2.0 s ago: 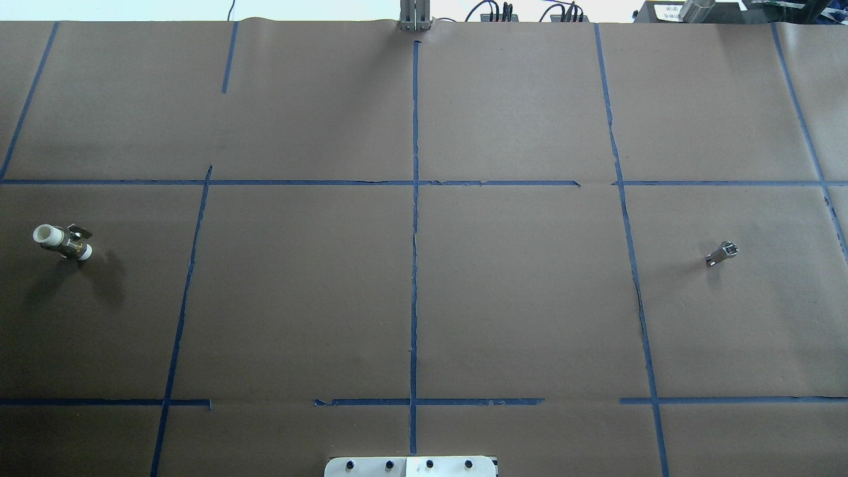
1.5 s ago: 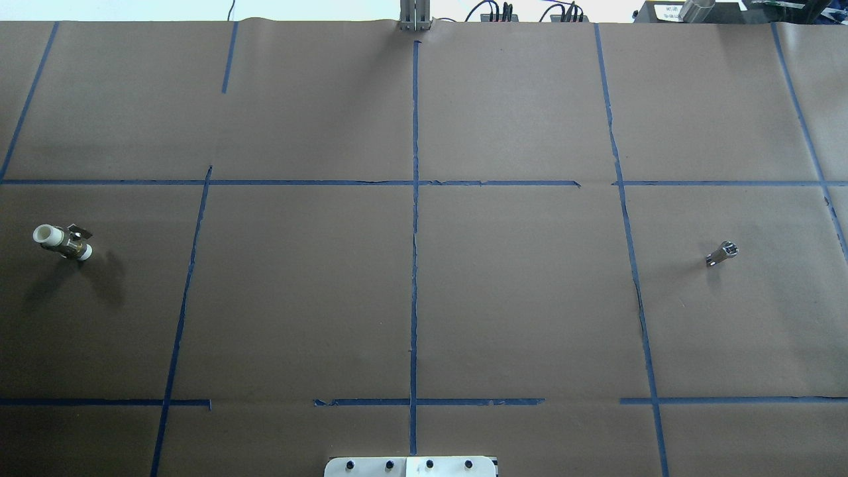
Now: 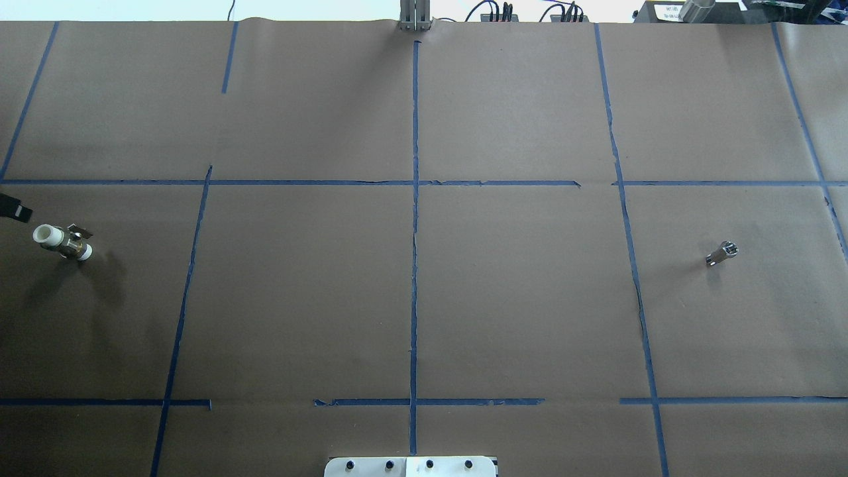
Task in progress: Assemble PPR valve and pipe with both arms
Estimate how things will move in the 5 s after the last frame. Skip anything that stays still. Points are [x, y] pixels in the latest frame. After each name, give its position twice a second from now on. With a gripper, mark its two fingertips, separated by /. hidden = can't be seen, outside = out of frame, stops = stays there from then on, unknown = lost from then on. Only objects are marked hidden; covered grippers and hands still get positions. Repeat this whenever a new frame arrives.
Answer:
white PPR valve with metal body: [64, 242] [64, 242] [64, 242] [64, 242] [65, 242] [76, 229] [181, 219] [301, 248] [357, 256] [412, 263] [416, 259]
robot's left gripper: outside/[28, 215] [10, 227]/[58, 236] [22, 232]/[68, 241] [40, 235]/[70, 241] [46, 232]/[64, 236] [62, 217]/[80, 220] [163, 208]/[184, 205] [311, 248]/[332, 242] [395, 263]/[416, 257] [409, 262]/[429, 257] [404, 249]/[424, 244]

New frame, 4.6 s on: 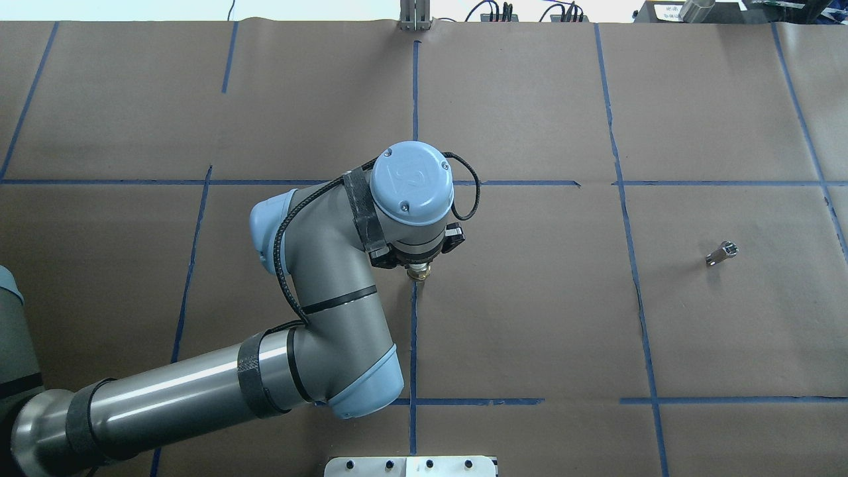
white PPR valve with metal body: [419, 264] [416, 258] [413, 253] stops
robot's left gripper: [409, 260]/[429, 255] [404, 249]/[423, 244] [402, 249]/[421, 243] [402, 249]/[421, 244] [400, 249]/[423, 244] [391, 245]/[430, 237] [328, 219]/[382, 216] [169, 173]/[223, 184] outside/[12, 160] outside outside
robot's right gripper: outside outside outside outside outside outside outside outside outside outside [804, 207]/outside

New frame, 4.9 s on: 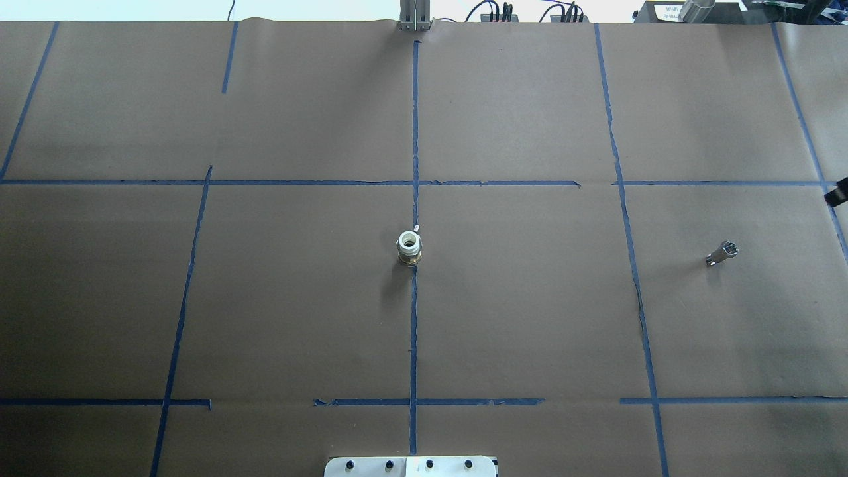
small chrome pipe fitting: [721, 253] [721, 253] [721, 253] [721, 253] [720, 256] [702, 244] [673, 223] [644, 202] [544, 201] [447, 214] [413, 217]
robot's right gripper: [823, 204]/outside [745, 229]/[789, 215] [709, 250]/[751, 236] [697, 257]/[738, 244] [707, 256]/[721, 251] [705, 251]/[718, 247] [697, 238]/[710, 235] [637, 201]/[652, 197] [532, 198]/[548, 198] [434, 207]/[451, 209] [392, 211]/[409, 213]

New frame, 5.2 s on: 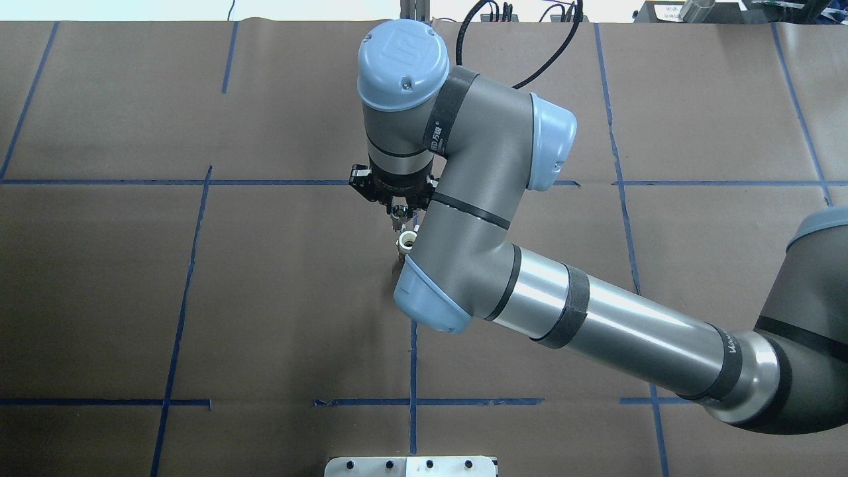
small chrome pipe fitting: [400, 217] [403, 223] [406, 228] [408, 231] stops
robot's right gripper: [390, 212]/[407, 215] [396, 217]/[412, 220] [398, 224]/[414, 226] [400, 226]/[416, 228] [399, 227]/[415, 229] [398, 230]/[414, 232] stops

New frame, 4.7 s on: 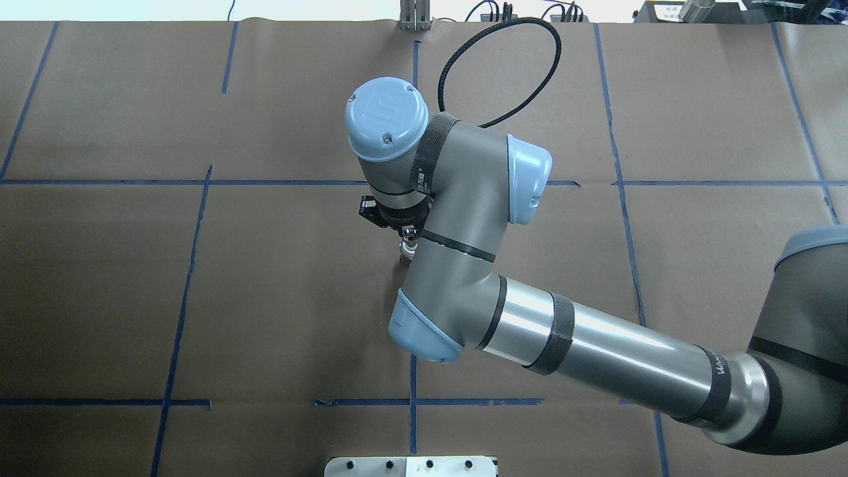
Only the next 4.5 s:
robot's right gripper: [401, 234]/[417, 236] [401, 233]/[418, 235] [398, 233]/[420, 236] [382, 222]/[433, 227] [408, 169]/[464, 175] [515, 94]/[571, 97] [699, 93]/[748, 79] outside outside outside

